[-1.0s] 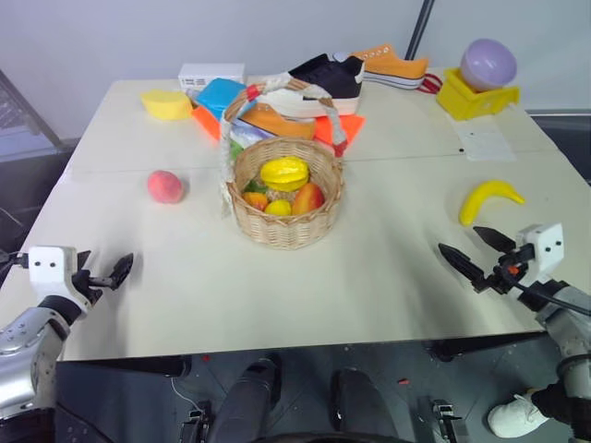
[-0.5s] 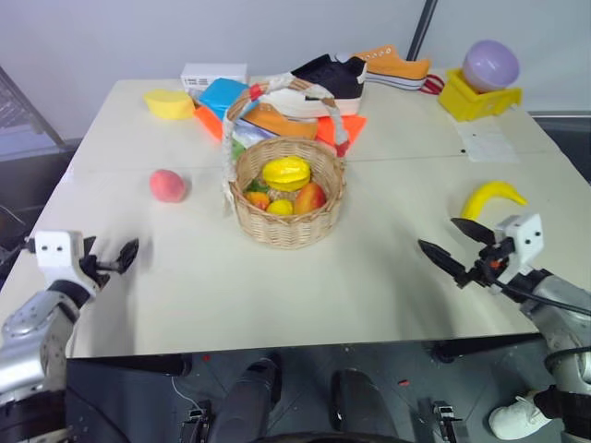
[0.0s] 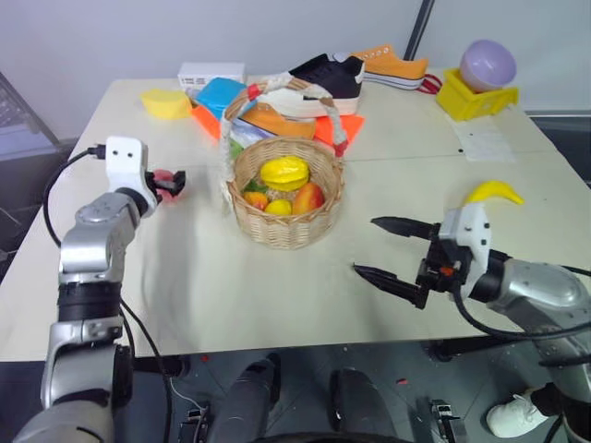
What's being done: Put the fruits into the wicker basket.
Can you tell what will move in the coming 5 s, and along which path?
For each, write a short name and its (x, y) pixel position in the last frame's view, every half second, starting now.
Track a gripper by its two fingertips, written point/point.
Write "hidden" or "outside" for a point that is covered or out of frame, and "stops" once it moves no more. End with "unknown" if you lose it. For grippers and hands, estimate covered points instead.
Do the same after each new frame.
pink peach: (165, 186) (167, 185) (171, 180) (225, 178) (290, 184) (302, 175) (309, 169) (307, 168) (305, 168) (305, 168) (314, 166)
yellow banana: (488, 197) (488, 197) (488, 197) (488, 197) (488, 197) (488, 197) (468, 191) (367, 181) (267, 171) (268, 184) (277, 181)
left gripper: (147, 173)/(184, 173) (149, 177)/(182, 184) (157, 175)/(186, 186) (213, 163)/(240, 189) (283, 165)/(305, 192) (301, 176)/(322, 213) (305, 182)/(325, 226) (263, 181)/(285, 220) (221, 180)/(244, 215) (221, 167)/(248, 201) (231, 169)/(257, 203)
right gripper: (352, 266)/(370, 221) (333, 279)/(350, 230) (336, 272)/(354, 223) (356, 254)/(377, 211) (393, 229)/(422, 198) (439, 218)/(469, 201) (453, 207)/(473, 199) (362, 200)/(379, 188) (270, 193)/(286, 176) (319, 205)/(348, 170) (326, 148)/(354, 128)

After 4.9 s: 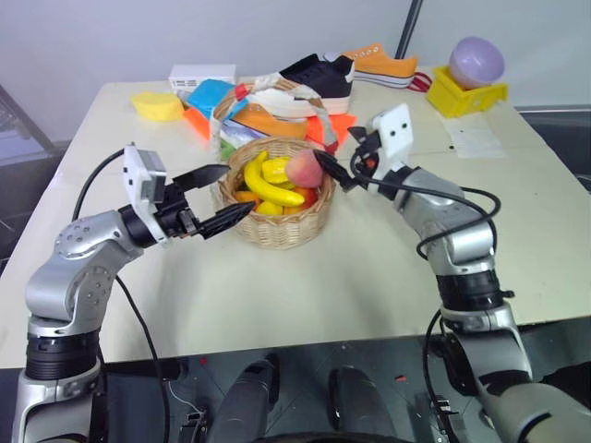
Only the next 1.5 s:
pink peach: (305, 168) (353, 156) (500, 163) (499, 167)
yellow banana: (268, 184) (313, 169) (463, 163) (460, 164)
wicker fruit basket: (276, 180) (326, 161) (477, 155) (473, 157)
left gripper: (230, 167)/(256, 202) (235, 174)/(260, 208) (255, 172)/(278, 206) (209, 195)/(239, 217)
right gripper: (313, 150)/(347, 128) (379, 140)/(383, 126) (529, 162)/(538, 148) (472, 212)/(497, 196)

